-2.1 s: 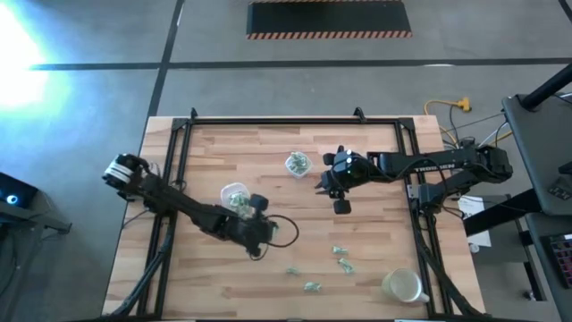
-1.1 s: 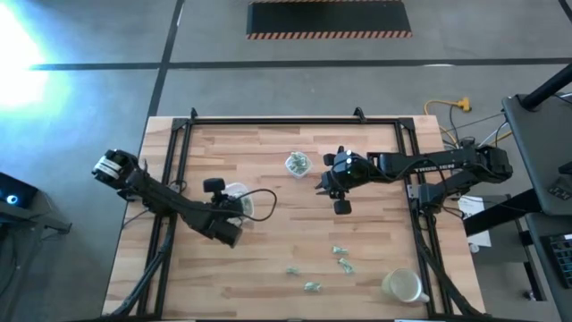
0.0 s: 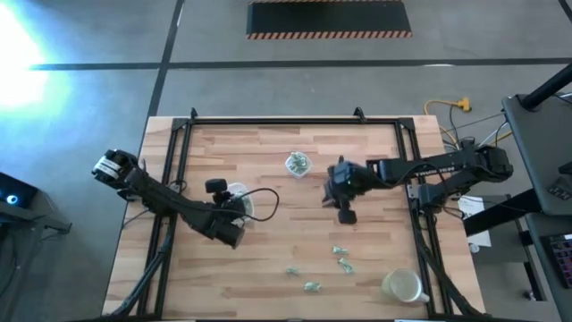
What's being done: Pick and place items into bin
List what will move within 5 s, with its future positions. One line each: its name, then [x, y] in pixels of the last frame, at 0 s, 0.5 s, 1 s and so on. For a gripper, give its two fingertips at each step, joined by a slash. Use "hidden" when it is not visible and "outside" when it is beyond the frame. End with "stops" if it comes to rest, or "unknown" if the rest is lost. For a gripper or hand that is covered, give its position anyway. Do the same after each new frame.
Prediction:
green wrapped candy: [340, 250] [340, 250] [340, 250] [340, 250] [340, 250] [338, 247] [328, 242] [316, 231] [307, 199] [299, 167] [297, 160]
robot's right gripper: [323, 206]/[322, 203] [342, 242]/[341, 238] [342, 251]/[341, 248] [339, 252]/[337, 243] [337, 256]/[334, 244] [337, 253]/[335, 245] [333, 249]/[333, 249] [309, 229]/[309, 229] [298, 170]/[298, 169] [293, 163]/[293, 162] [292, 162]/[292, 162]

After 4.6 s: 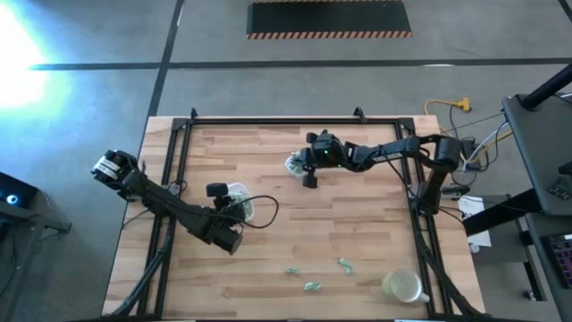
robot's left gripper: [236, 200]/[238, 206] [236, 200]/[238, 206] [236, 200]/[237, 206] [238, 203]/[240, 209] [270, 250]/[267, 257] [285, 262]/[281, 268] [291, 267]/[287, 273] [293, 267]/[289, 273] stops
robot's right gripper: [292, 162]/[292, 162] [292, 163]/[292, 162] [294, 166]/[294, 158] [302, 177]/[302, 169] [308, 187]/[307, 180] [310, 189]/[309, 182] stops

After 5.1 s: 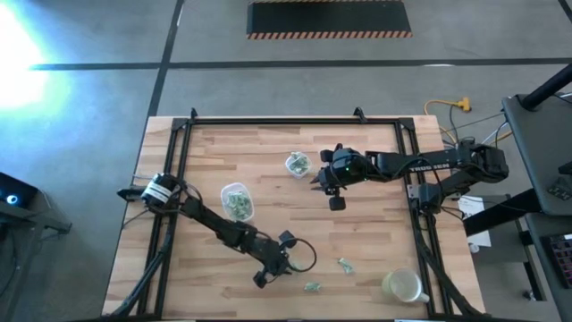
green wrapped candy: [295, 268] [297, 270] [297, 270] [297, 270] [295, 270] [296, 267] [281, 237] [265, 217] [252, 208] [240, 199] [240, 199]
robot's left gripper: [294, 271]/[293, 273] [295, 269]/[295, 269] [293, 274]/[293, 275] [302, 263]/[296, 273] [299, 264]/[296, 269] [297, 264]/[297, 264] [288, 238]/[288, 238] [259, 205]/[259, 205] [238, 197]/[238, 197] [236, 202]/[236, 202] [236, 200]/[237, 203]

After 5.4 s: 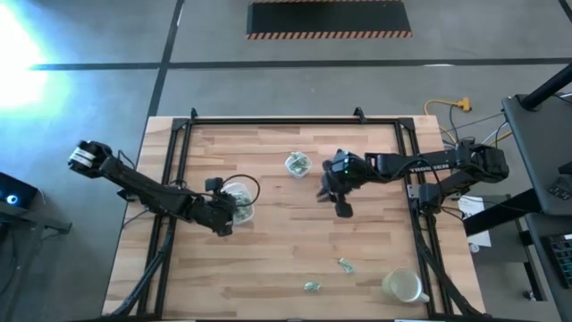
green wrapped candy: [346, 266] [346, 266] [346, 266] [346, 266] [346, 266] [345, 265] [343, 263] [342, 263] [323, 226] [304, 188] [297, 168]
robot's right gripper: [317, 200]/[316, 197] [342, 240]/[341, 237] [348, 255]/[348, 251] [345, 264]/[343, 258] [343, 267]/[340, 256] [341, 268]/[337, 258] [340, 265]/[338, 259] [338, 260]/[338, 260] [326, 242]/[326, 242] [300, 184]/[300, 184] [297, 159]/[297, 159]

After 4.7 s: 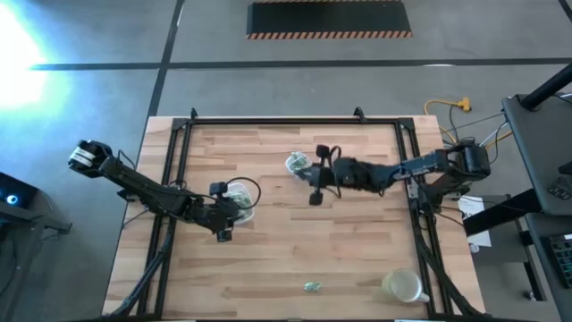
green wrapped candy: [297, 174] [297, 164] stops
robot's left gripper: [241, 208]/[242, 216] [244, 206]/[245, 213] [245, 206]/[246, 214] [245, 206]/[246, 214] [245, 206]/[246, 214] [254, 214]/[254, 222] [255, 216]/[255, 224] stops
robot's right gripper: [295, 172]/[295, 172] [294, 162]/[294, 162] [290, 161]/[290, 161] [292, 160]/[292, 159] [293, 157]/[295, 149] [316, 203]/[313, 195] [333, 261]/[328, 254] [318, 275]/[313, 269] [312, 280]/[306, 272] [316, 287]/[308, 278] [314, 293]/[305, 284]

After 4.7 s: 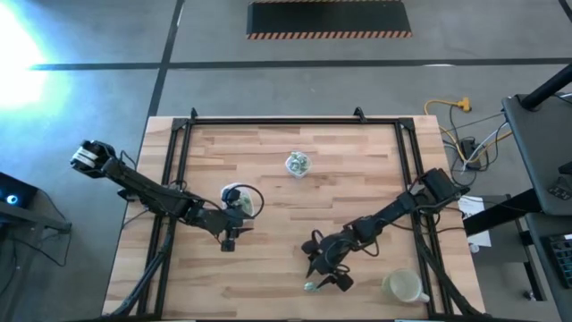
green wrapped candy: [312, 286] [312, 287] [312, 287] [311, 285] [309, 266] [297, 217] [292, 182] [294, 174] [295, 167] stops
robot's right gripper: [316, 288]/[308, 279] [314, 294]/[305, 286] [313, 292]/[307, 286] [312, 289]/[311, 288] [308, 272]/[307, 270] [295, 216]/[294, 214] [293, 180]/[293, 179] [295, 161]/[295, 159] [294, 159]/[294, 157] [295, 159]/[296, 152] [297, 162]/[299, 155]

